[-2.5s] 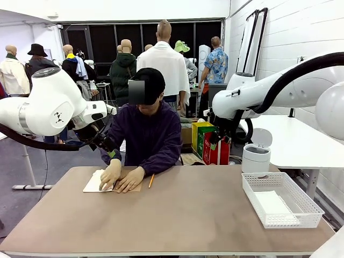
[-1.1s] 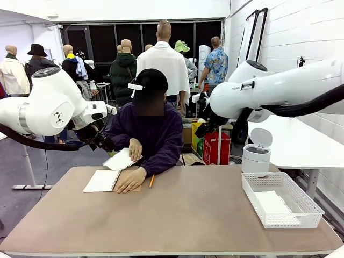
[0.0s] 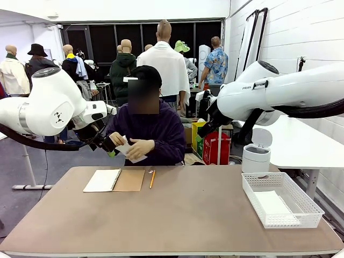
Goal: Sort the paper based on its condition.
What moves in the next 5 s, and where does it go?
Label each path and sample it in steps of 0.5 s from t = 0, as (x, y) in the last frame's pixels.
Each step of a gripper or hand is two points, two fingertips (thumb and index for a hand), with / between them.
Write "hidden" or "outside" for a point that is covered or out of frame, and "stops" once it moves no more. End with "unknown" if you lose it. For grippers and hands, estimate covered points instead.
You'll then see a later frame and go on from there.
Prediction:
white notebook paper sheet: (132, 150) (132, 148) (134, 148) (137, 148) (146, 147) (162, 146) (169, 146) (174, 147) (178, 149) stops
hand on the left: (126, 141)/(124, 145) (126, 143)/(124, 147) (128, 147)/(127, 151) (130, 153)/(128, 155) (124, 155)/(122, 161) (127, 158)/(123, 164) stops
hand on the right: (130, 140)/(126, 153) (140, 156)/(143, 157) (145, 155)/(146, 157) (150, 151)/(148, 156) (156, 151)/(152, 155) (167, 148)/(162, 152) (172, 147)/(167, 152) (174, 147)/(169, 152) (177, 149)/(172, 154) stops
robot's right gripper: (210, 131)/(198, 139) (210, 131)/(198, 139) (210, 131)/(198, 139) (210, 131)/(198, 139) (210, 131)/(198, 139) (210, 131)/(198, 139) (210, 131)/(198, 139) (215, 133)/(199, 132) (214, 141)/(199, 130) (214, 140)/(199, 130) (210, 145)/(198, 130)

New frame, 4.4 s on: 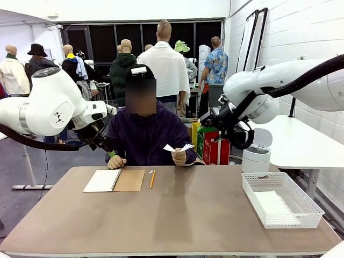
white notebook paper sheet: (178, 149) (179, 148) (180, 147) (180, 146) (180, 146) (180, 146) (180, 145) (188, 145) (195, 144) (221, 160) (232, 167)
hand on the right: (177, 149)/(172, 154) (178, 148)/(173, 153) (178, 147)/(173, 152) (178, 147)/(173, 152) (178, 147)/(173, 151) (178, 147)/(173, 151) (178, 148)/(173, 151) (172, 150)/(170, 154) (166, 152)/(167, 157) (145, 159)/(146, 163) (133, 163)/(130, 168)
robot's right gripper: (214, 140)/(199, 130) (210, 144)/(198, 130) (210, 148)/(200, 132) (201, 150)/(193, 133) (194, 152)/(187, 137) (190, 147)/(187, 141) (189, 145)/(189, 144) (190, 140)/(190, 140) (200, 133)/(200, 133) (230, 153)/(230, 153) (234, 156)/(234, 155)

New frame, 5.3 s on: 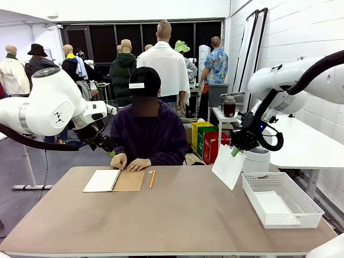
white notebook paper sheet: (229, 166) (245, 169) (257, 172) (262, 178) (264, 186) (267, 195) (273, 202) (274, 203) (277, 203) stops
hand on the left: (123, 168)/(120, 168) (126, 163)/(124, 164) (132, 156)/(129, 159) (139, 153)/(137, 157) (149, 162)/(145, 165) (150, 165)/(147, 169) (150, 161)/(148, 164) (153, 160)/(153, 163) (152, 163)/(149, 166) stops
hand on the right: (131, 166)/(127, 170) (131, 166)/(127, 170) (131, 160)/(128, 164) (137, 157)/(135, 160) (148, 159)/(147, 163) (152, 162)/(151, 165) (152, 162)/(151, 165) outside outside outside outside
robot's right gripper: (234, 155)/(234, 155) (251, 158)/(251, 158) (264, 165)/(263, 165) (269, 172)/(268, 172) (268, 178)/(267, 178) (267, 191)/(267, 190) (274, 201)/(274, 200) (281, 205)/(274, 203) (287, 203)/(268, 199) (290, 203)/(267, 198) (290, 203)/(267, 198)

